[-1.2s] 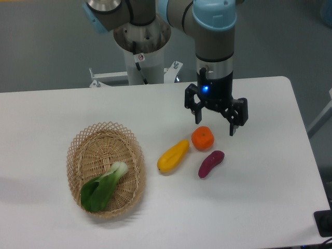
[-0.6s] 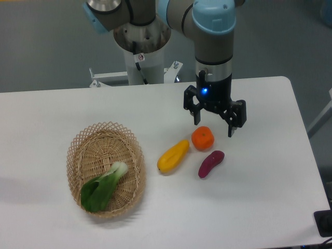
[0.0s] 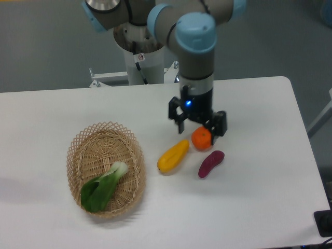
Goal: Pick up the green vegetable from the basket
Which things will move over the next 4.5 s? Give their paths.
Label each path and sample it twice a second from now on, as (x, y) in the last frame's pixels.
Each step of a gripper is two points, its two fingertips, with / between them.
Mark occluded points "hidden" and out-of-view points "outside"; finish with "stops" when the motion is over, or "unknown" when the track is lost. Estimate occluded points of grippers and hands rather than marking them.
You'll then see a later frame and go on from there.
green bok choy: (103, 188) (103, 188) (103, 188) (103, 188) (103, 188) (102, 188) (100, 188) (100, 188) (107, 185) (156, 175)
gripper: (211, 142)/(182, 131) (169, 156)/(142, 145) (139, 165)/(115, 152) (131, 166)/(108, 153) (128, 175)/(106, 160) (125, 177)/(104, 162) (120, 176)/(110, 169) (119, 176)/(110, 170) (129, 172)/(120, 166) (175, 162)/(165, 156)

